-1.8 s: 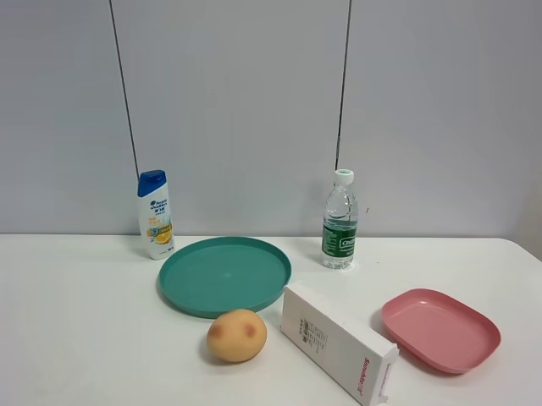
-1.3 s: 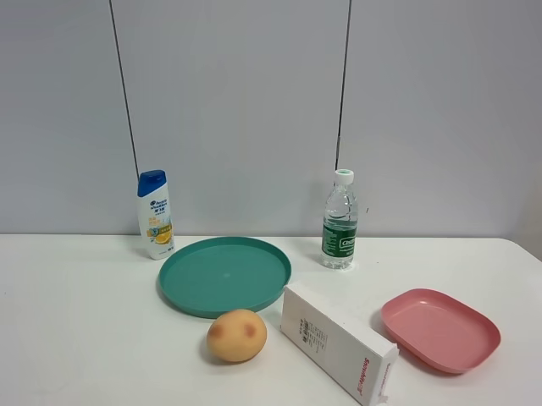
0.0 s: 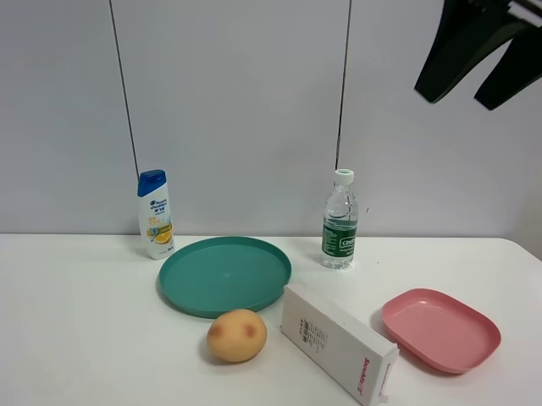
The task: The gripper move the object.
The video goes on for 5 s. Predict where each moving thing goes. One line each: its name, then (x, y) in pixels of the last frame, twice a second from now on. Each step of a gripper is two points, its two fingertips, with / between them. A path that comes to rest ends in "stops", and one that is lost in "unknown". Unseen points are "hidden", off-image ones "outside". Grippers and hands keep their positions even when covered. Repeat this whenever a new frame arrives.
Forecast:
white cardboard box: (337, 344) (337, 344) (337, 344) (337, 344) (337, 344) (337, 344) (339, 339) (345, 317) (344, 241) (396, 91) (446, 29)
black robot gripper: (425, 96)/(484, 104) (336, 198)/(400, 177) (305, 250)/(373, 224) (295, 285)/(361, 257) (292, 329)/(354, 297) (291, 351)/(349, 318) (295, 346)/(347, 315) (313, 316)/(347, 293) (319, 235)/(344, 218) (368, 80)/(397, 67) (418, 11)/(452, 7)

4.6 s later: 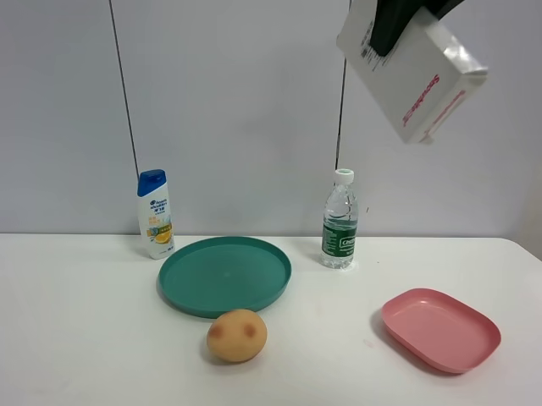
white cardboard box: (409, 65) (457, 23) (540, 58) (486, 186) (431, 236) (422, 246) (421, 250) (419, 254) stops
black robot gripper: (380, 52)/(411, 40) (429, 4)/(463, 1) (525, 36)/(540, 29) (465, 182)/(483, 175) (418, 226)/(434, 221) (409, 234)/(426, 229) (406, 239)/(428, 234) (402, 243)/(431, 239) (399, 248)/(433, 244) (394, 237)/(449, 232) (438, 105)/(508, 94)

